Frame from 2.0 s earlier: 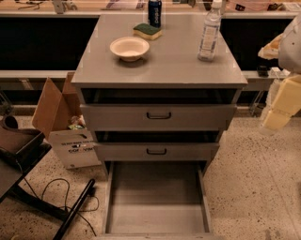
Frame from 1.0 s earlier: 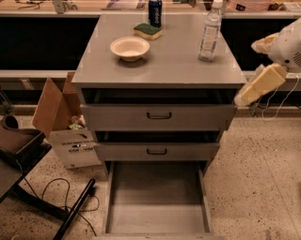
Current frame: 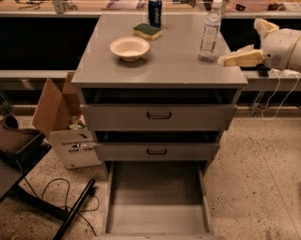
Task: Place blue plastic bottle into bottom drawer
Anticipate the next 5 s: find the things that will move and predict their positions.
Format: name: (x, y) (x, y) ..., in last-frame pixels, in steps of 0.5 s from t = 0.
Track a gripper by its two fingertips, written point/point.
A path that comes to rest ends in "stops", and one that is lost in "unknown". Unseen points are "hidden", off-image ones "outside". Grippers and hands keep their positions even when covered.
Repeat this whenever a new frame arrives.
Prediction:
clear plastic water bottle: (210, 32) (210, 32) (211, 32) (212, 32) (213, 32) (214, 31) (214, 31) (220, 33) (233, 38) stops
robot gripper with yellow fingers: (219, 61)/(257, 21) (214, 57)/(253, 18) (208, 47)/(247, 16) (206, 37)/(239, 16) (205, 28)/(231, 16) (205, 21)/(225, 15) (206, 20)/(223, 15) (212, 22)/(230, 17) (224, 30)/(244, 23) stops

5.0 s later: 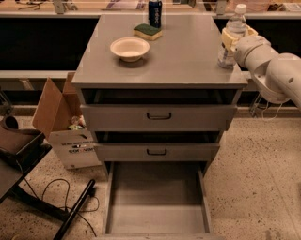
clear plastic water bottle: (232, 38) (242, 18) (269, 10) (286, 20) (285, 30) (278, 38) (275, 40) (267, 63) (255, 103) (232, 138) (223, 147)
robot gripper with yellow fingers: (223, 31)/(243, 25) (231, 10)/(252, 4) (257, 1)/(278, 0) (273, 11)/(295, 6) (274, 25)/(295, 17) (269, 36)/(290, 26) (264, 39)/(287, 27) (256, 66)/(280, 50) (243, 106)/(267, 91) (223, 142)/(240, 125) (214, 151)/(230, 135)

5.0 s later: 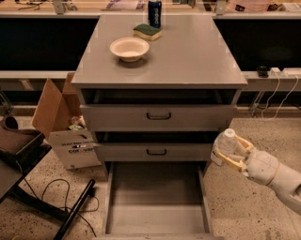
clear plastic water bottle: (223, 147) (200, 162) (180, 174) (163, 181) (151, 186) (142, 191) (138, 196) (137, 196) (137, 196) (137, 197) (137, 199)
robot gripper with yellow fingers: (214, 151)/(230, 135) (193, 165)/(207, 150) (173, 177)/(184, 162) (157, 186)/(164, 171) (145, 191)/(152, 176) (136, 196)/(143, 181) (132, 200)/(139, 186) (132, 200)/(139, 185) (131, 200)/(138, 185) (131, 201)/(138, 184) (132, 207)/(141, 180)

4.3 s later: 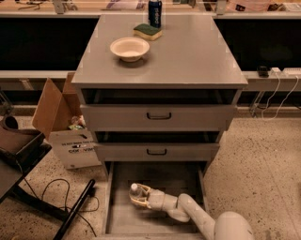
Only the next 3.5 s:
clear plastic water bottle: (137, 196) (137, 198) (137, 201) stops
robot gripper with yellow fingers: (131, 200)/(137, 185) (132, 205)/(140, 182) (133, 210)/(142, 178) (139, 212)/(149, 175) (154, 209)/(166, 170) (169, 205)/(182, 165) (171, 201)/(187, 160) (159, 196)/(178, 155)

